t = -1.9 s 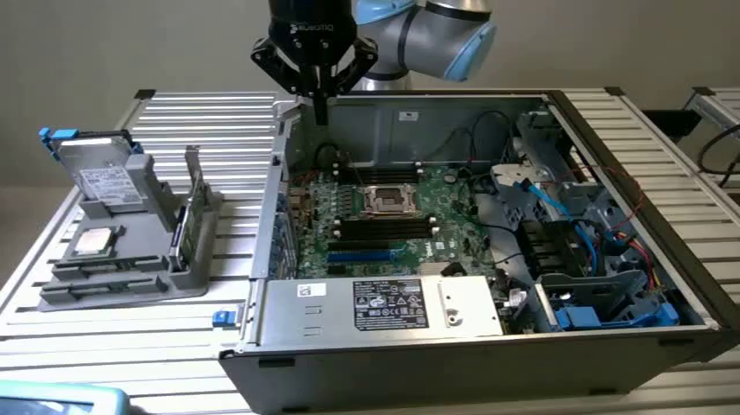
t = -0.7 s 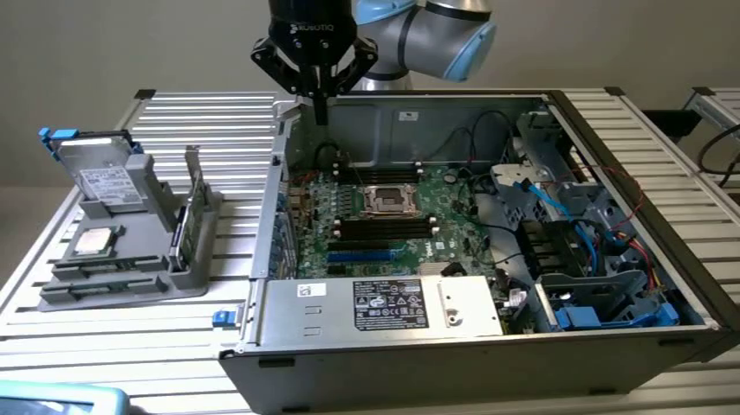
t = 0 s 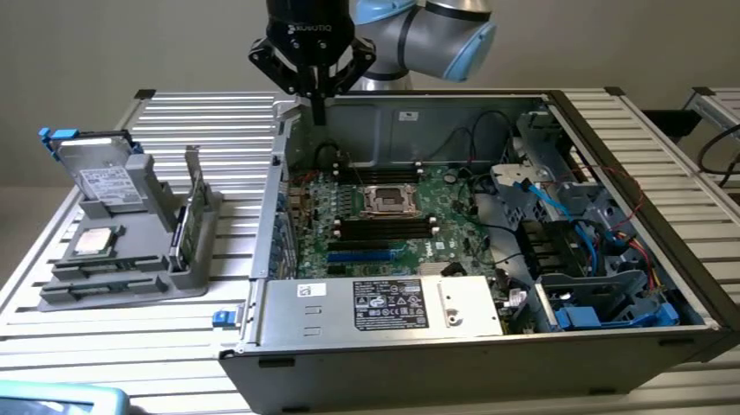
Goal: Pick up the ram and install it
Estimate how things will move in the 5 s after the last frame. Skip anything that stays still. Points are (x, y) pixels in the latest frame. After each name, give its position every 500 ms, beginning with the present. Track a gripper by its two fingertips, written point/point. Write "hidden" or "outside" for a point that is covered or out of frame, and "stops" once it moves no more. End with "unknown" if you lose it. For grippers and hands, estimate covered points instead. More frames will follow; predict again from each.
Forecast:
gripper: (320, 120)/(319, 120) (311, 122)/(310, 122) (305, 125)/(305, 125) (291, 129)/(291, 129) (278, 131)/(278, 131) (264, 133)/(263, 133) (249, 136)/(248, 136) (231, 141)/(230, 141) (214, 146)/(214, 146) (201, 153)/(200, 152) (187, 160)/(186, 160)

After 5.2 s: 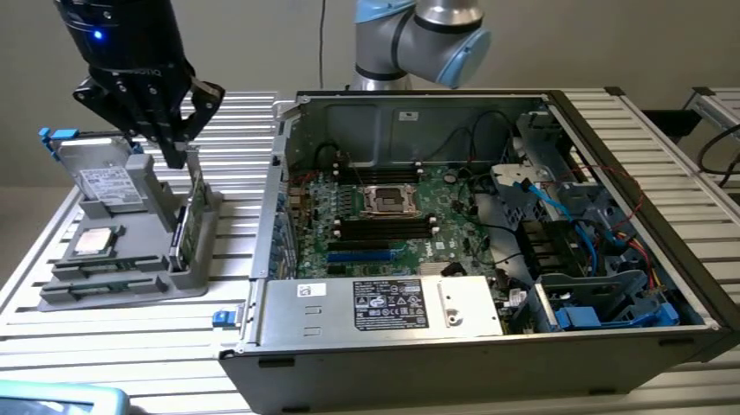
gripper: (181, 163)/(180, 163) (164, 172)/(163, 172) (145, 181)/(144, 181) (126, 190)/(126, 190) (108, 198)/(107, 198) (90, 205)/(89, 205) (73, 212)/(72, 212) (67, 218)/(66, 218) (68, 222)/(68, 222) stops

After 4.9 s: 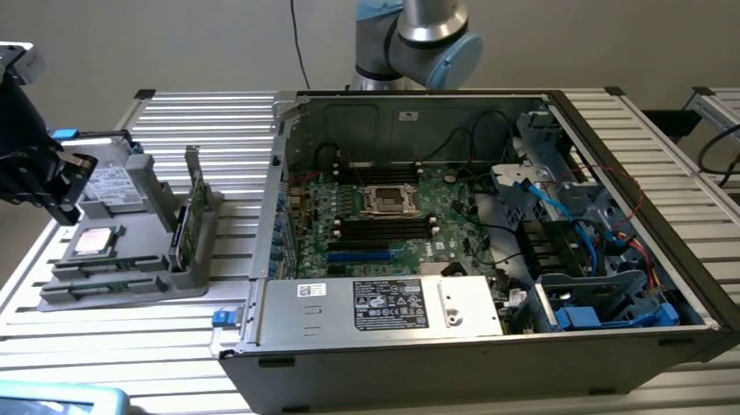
gripper: (71, 224)/(70, 224) (68, 224)/(67, 224) (66, 224)/(65, 224) (66, 224)/(65, 224) (74, 224)/(56, 225) (77, 224)/(52, 225) (77, 224)/(51, 227) (76, 224)/(50, 229) (76, 225)/(49, 230) stops

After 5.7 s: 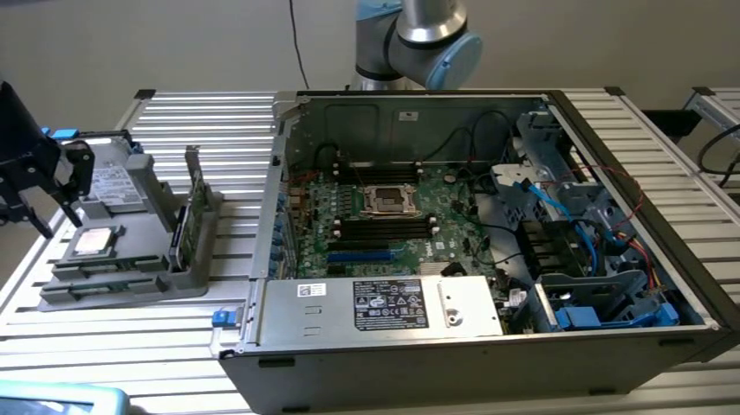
gripper: (75, 227)/(48, 237) (75, 227)/(49, 239) (74, 228)/(49, 241) (74, 230)/(51, 244) (75, 232)/(53, 247) (76, 235)/(55, 250) (78, 238)/(59, 254) (79, 241)/(62, 258) (81, 244)/(66, 261) (82, 248)/(69, 265) (84, 251)/(73, 268)

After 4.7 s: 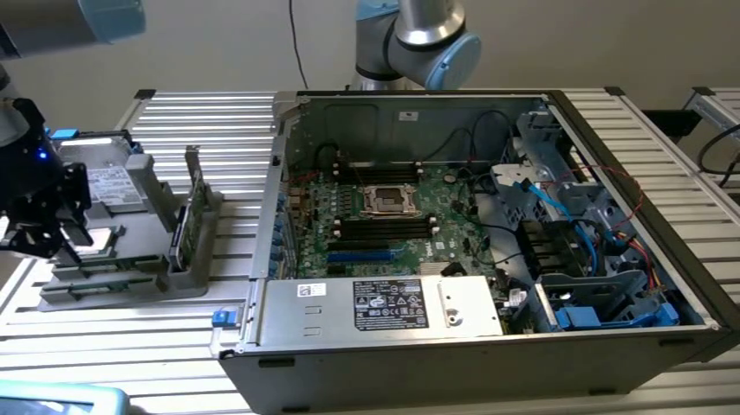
gripper: (83, 249)/(71, 266) (84, 252)/(75, 269) (86, 257)/(79, 274) (87, 266)/(80, 283) (89, 269)/(82, 287) (94, 273)/(87, 290) (98, 276)/(91, 294) (101, 280)/(95, 297) (102, 281)/(96, 298) (102, 282)/(96, 298) (99, 289)/(98, 292)

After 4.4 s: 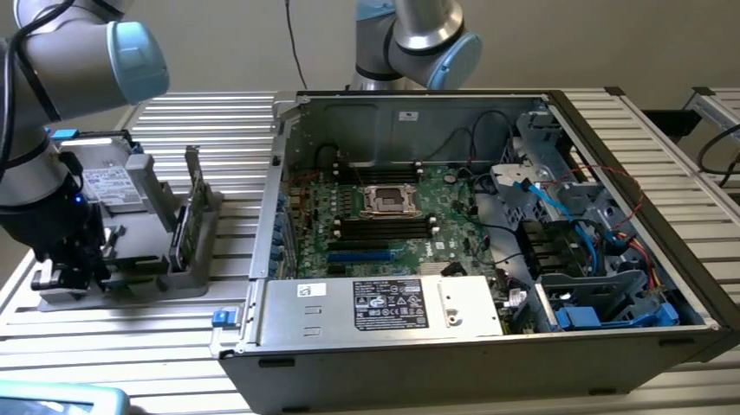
green RAM stick: (102, 288) (101, 288) (98, 286) (94, 281) (83, 271) (72, 262) (62, 250) (56, 238) (56, 226) (62, 212) (71, 196)
gripper: (102, 282)/(96, 298) (99, 289)/(98, 292) (99, 289)/(98, 292) (92, 284)/(91, 287) (81, 275)/(80, 277) (71, 264)/(70, 267) (61, 254)/(59, 256) (50, 242)/(48, 244) (53, 228)/(52, 230) (62, 213)/(61, 215) (73, 196)/(72, 199)

